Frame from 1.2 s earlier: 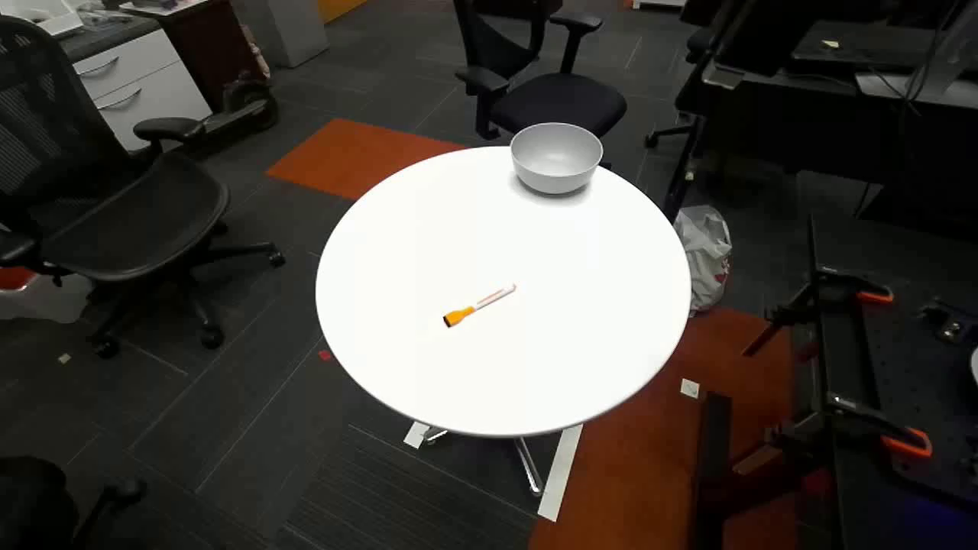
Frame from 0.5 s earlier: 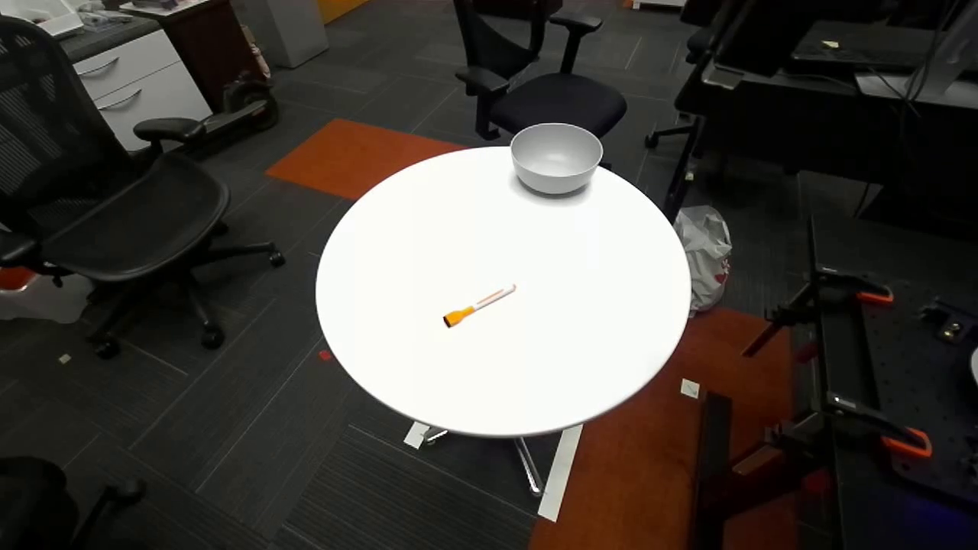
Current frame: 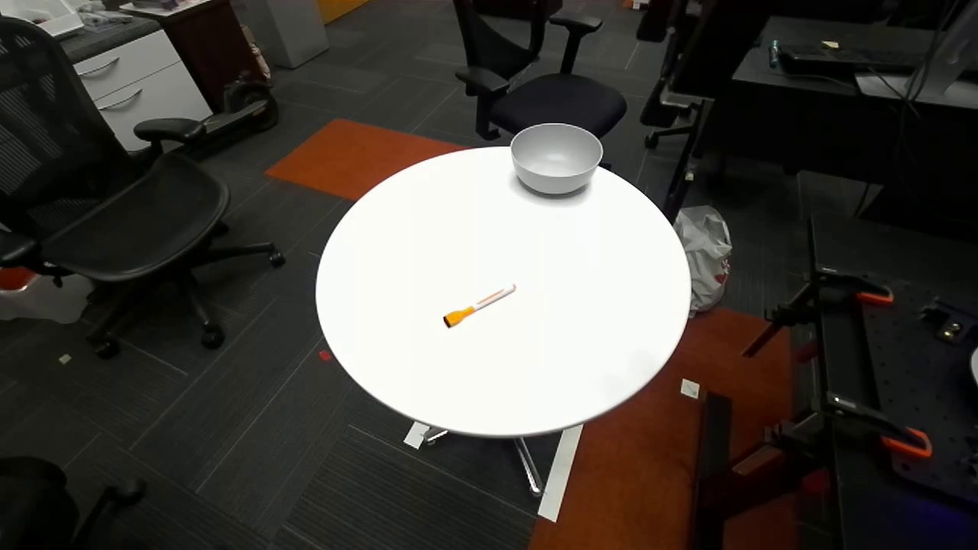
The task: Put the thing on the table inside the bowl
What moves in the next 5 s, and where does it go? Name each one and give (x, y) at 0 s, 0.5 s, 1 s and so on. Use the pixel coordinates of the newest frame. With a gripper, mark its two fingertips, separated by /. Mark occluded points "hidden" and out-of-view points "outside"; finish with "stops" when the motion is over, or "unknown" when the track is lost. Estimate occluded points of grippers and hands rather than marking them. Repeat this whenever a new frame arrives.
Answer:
gripper: (643, 38)/(651, 117) (549, 91)/(575, 159) (500, 160)/(535, 219) (484, 186)/(522, 238) (484, 187)/(521, 239) (472, 205)/(506, 250) (457, 234)/(492, 273) (448, 253)/(480, 290) (445, 266)/(475, 302) (448, 279)/(477, 314) (449, 288)/(467, 311)

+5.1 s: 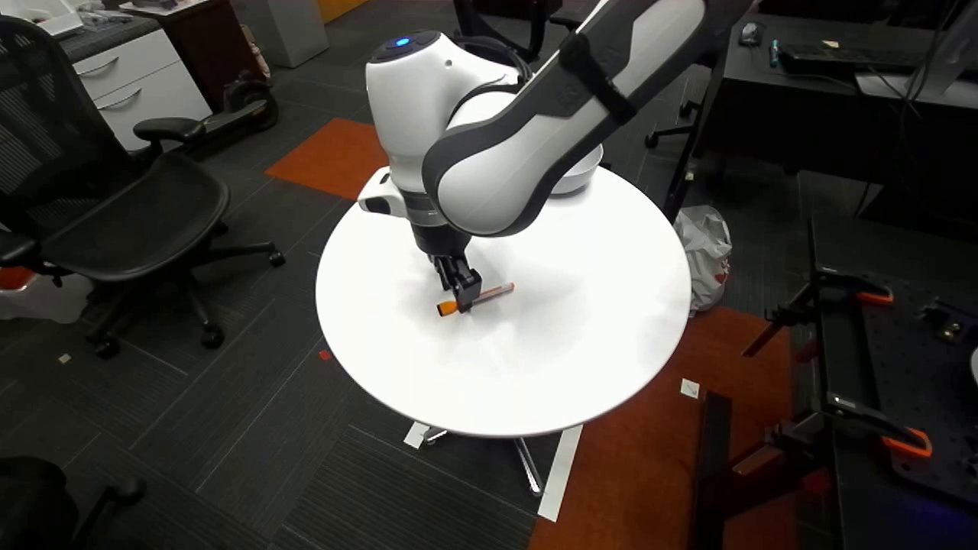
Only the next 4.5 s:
orange-capped marker: (475, 299) (468, 286) (462, 268) (470, 216) (493, 176) (520, 135) (541, 115) (553, 134) (556, 166) (552, 168)
gripper: (449, 288)/(465, 308) (453, 295)/(456, 299) (449, 269)/(451, 274) (454, 214)/(455, 219) (481, 174)/(481, 178) (508, 124)/(507, 128) (534, 101)/(532, 103) (547, 101)/(542, 105) (553, 94)/(538, 108) (557, 90)/(538, 108)

